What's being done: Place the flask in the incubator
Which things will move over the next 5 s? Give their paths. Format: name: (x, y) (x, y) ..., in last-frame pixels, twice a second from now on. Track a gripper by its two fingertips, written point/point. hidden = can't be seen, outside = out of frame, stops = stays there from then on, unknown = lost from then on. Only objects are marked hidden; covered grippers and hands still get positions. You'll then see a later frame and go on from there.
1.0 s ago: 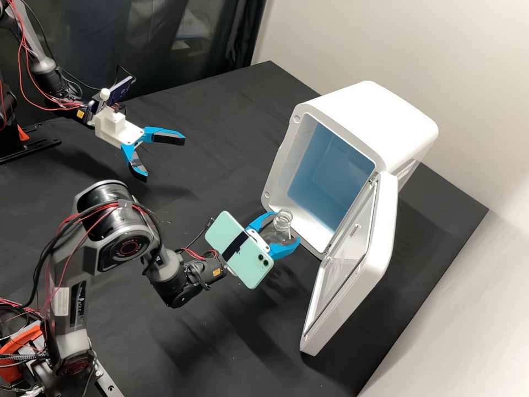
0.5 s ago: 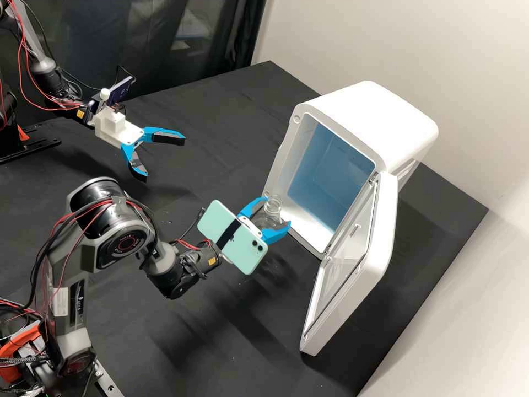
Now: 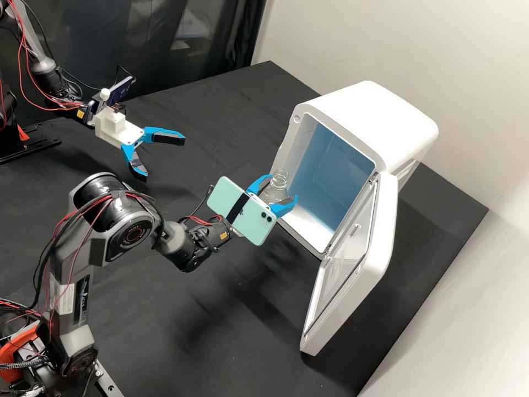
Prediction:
clear glass flask: (274, 194) (283, 193) (293, 181) (298, 176) (299, 178) (300, 180) (299, 184) (295, 198) (297, 198) (301, 198) (307, 201)
right gripper: (272, 175)/(298, 197) (282, 177)/(307, 198) (291, 167)/(315, 187) (296, 162)/(321, 183) (296, 164)/(321, 185) (296, 167)/(322, 188) (296, 171)/(321, 191) (290, 184)/(314, 203) (292, 184)/(316, 202) (296, 183)/(320, 201) (302, 186)/(326, 205)

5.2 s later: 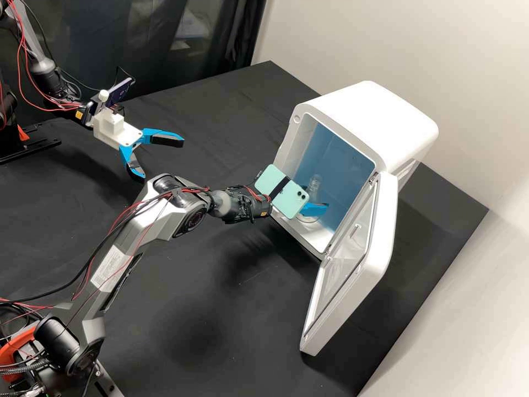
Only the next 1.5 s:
right gripper: (304, 188)/(328, 206) (304, 188)/(330, 211) (302, 188)/(329, 217) (300, 186)/(328, 223)

